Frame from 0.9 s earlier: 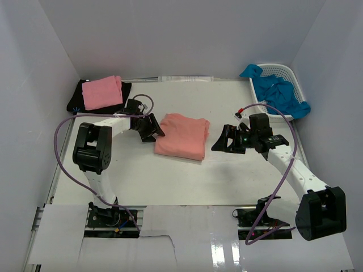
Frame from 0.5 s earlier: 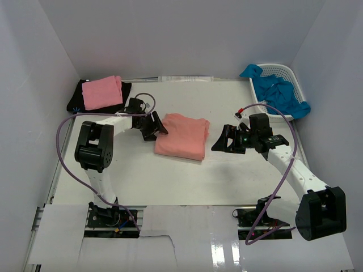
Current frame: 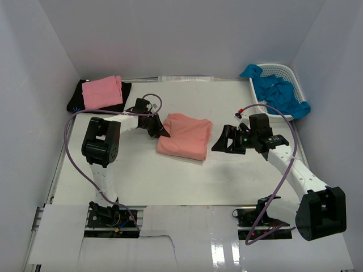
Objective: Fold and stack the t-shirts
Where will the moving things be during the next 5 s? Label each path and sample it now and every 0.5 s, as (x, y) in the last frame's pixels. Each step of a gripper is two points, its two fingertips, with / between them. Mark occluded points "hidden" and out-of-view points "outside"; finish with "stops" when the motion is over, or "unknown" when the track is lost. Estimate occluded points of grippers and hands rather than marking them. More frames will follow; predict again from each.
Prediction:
folded salmon t-shirt: (185, 137) (180, 114) (165, 104) (150, 95) (134, 87) (123, 86) (112, 85) (108, 85) (106, 84) (104, 85) (104, 88)
robot's left gripper: (169, 137)/(169, 137) (165, 112)/(165, 112) (138, 100)/(138, 100) (141, 88)/(141, 88) (118, 76)/(118, 76) (106, 75)/(106, 75) (99, 79)/(99, 79) (95, 78)/(95, 78) (92, 78)/(92, 78) (89, 79)/(89, 79) (86, 83)/(87, 81)

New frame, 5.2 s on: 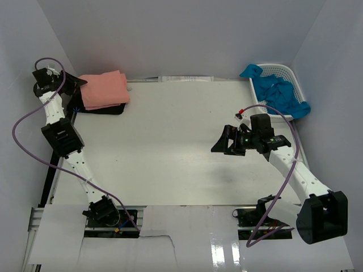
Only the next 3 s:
robot's left gripper: (83, 87)/(85, 81) (81, 90)/(86, 84) (95, 76)/(106, 71) (93, 81)/(104, 75) (93, 98)/(102, 93) (85, 85)/(97, 77) (104, 116)/(120, 108)
robot's right gripper: (212, 150)/(223, 152) (211, 152)/(222, 155) (211, 156)/(222, 157) (211, 158)/(222, 160) (212, 160)/(224, 161) (213, 160)/(224, 161) (218, 146)/(231, 144)

